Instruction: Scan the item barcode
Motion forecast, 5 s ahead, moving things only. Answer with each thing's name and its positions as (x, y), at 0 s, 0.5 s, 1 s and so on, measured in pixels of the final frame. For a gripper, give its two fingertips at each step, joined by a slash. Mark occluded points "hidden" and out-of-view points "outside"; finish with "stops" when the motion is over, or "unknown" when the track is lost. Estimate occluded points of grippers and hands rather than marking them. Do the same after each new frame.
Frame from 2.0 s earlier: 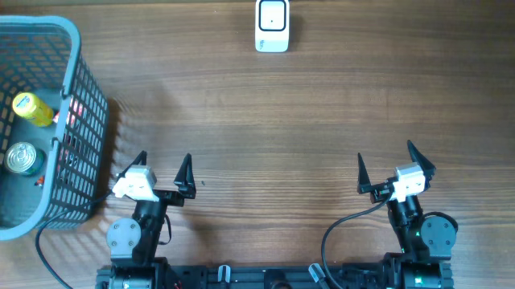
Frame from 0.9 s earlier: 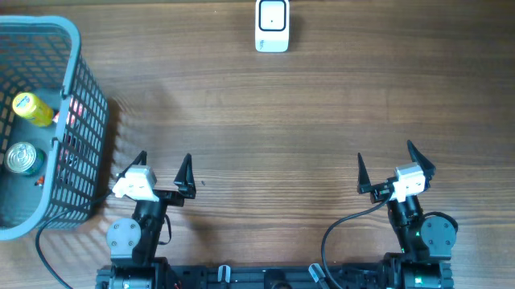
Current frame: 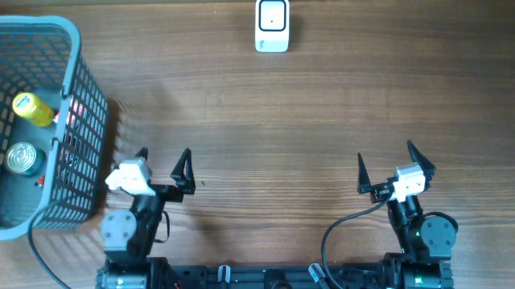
yellow bottle: (33, 109) (33, 109) (33, 109) (33, 109) (33, 109) (33, 109) (36, 109) (33, 105) (20, 94) (6, 64) (38, 46)
robot's left gripper: (147, 148)/(186, 149) (147, 87)/(189, 89) outside outside outside/(23, 86) (14, 130)/(37, 98) (32, 119)/(56, 91) (30, 116)/(46, 96) (27, 115)/(42, 97) outside (14, 49)/(29, 29)
robot's right gripper: (360, 153)/(406, 142) (360, 154)/(405, 142) (353, 157)/(397, 142) (353, 157)/(396, 142) stops

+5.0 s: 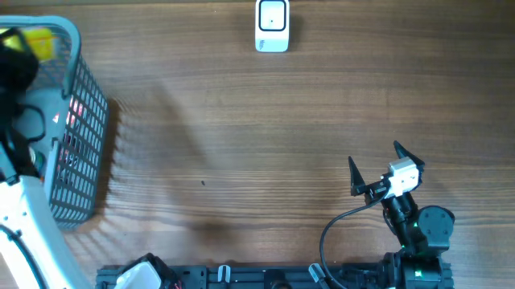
yellow bottle: (28, 43) (180, 89) (254, 122) (254, 129) stops
green tin can: (24, 159) (24, 161) (24, 161) (24, 161) (24, 161) (25, 161) (26, 161) (26, 161) (24, 154) (14, 103) (44, 51)
robot's left gripper: (5, 52)/(20, 32) (192, 44)/(214, 39) (232, 84)/(252, 89) (182, 42)/(225, 51) outside (12, 181)/(29, 143) (22, 183)/(37, 147) (22, 177)/(33, 152) (29, 173)/(38, 147) (14, 115)/(17, 87) (36, 59)/(28, 36)

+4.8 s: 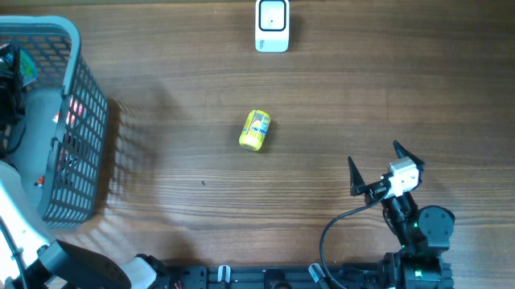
green tin can: (18, 66) (95, 22) (211, 38) (215, 68) (220, 98) (223, 116) stops
robot's left gripper: (22, 74)/(16, 49) (107, 28)/(104, 7) (209, 46)/(220, 26) (225, 96)/(240, 77) (214, 118)/(232, 102) (224, 134)/(248, 108) (188, 86)/(225, 62) outside (44, 133)/(66, 100) (57, 125)/(82, 97) (68, 124)/(82, 109)

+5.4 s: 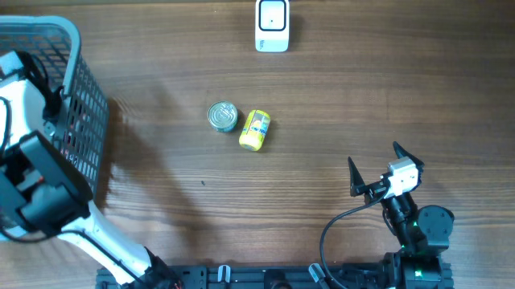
small red and white packet: (67, 112) (50, 37) (254, 58) (299, 132) stops
robot's left gripper: (67, 128)/(82, 113) (1, 36)/(27, 14) (248, 56)/(276, 53) (256, 86)/(281, 84) (88, 18)/outside outside outside outside outside (4, 158)/(47, 135) (23, 157)/(65, 149)

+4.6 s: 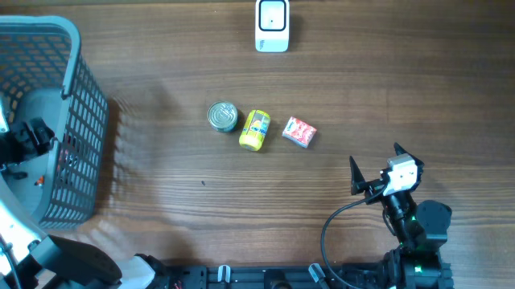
red and black blister pack with white back: (60, 160) (60, 160) (60, 160) (59, 159) (57, 147) (54, 130) (53, 121) stops
robot's left gripper: (8, 154)/(53, 137) (27, 157)/(68, 153) (32, 157)/(71, 157) (53, 167)/(69, 168) (56, 162)/(59, 162) (59, 148)/(60, 149) (44, 127)/(49, 127) outside/(45, 89) (42, 121)/(70, 116) (44, 119)/(66, 115) (56, 121)/(63, 120)

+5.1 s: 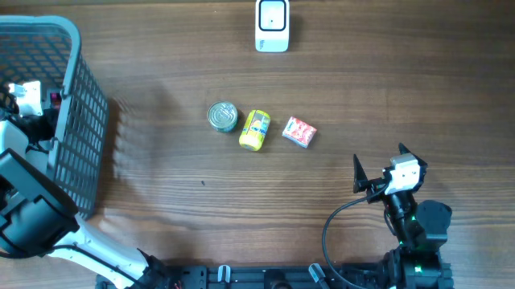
red and black blister pack with white back: (53, 117) (48, 111) (17, 85) (13, 47) (58, 30) (141, 26) (200, 31) (212, 29) (225, 29) (242, 29) (235, 16)
robot's left gripper: (56, 120)/(62, 120) (54, 117)/(55, 117) (16, 88)/(16, 88) (5, 49)/(7, 49) (59, 44)/(59, 44) (145, 34)/(145, 34) (202, 41)/(202, 42) (211, 42)/(211, 42) (221, 36)/(221, 36) (238, 44)/(238, 44) (235, 12)/(235, 12)

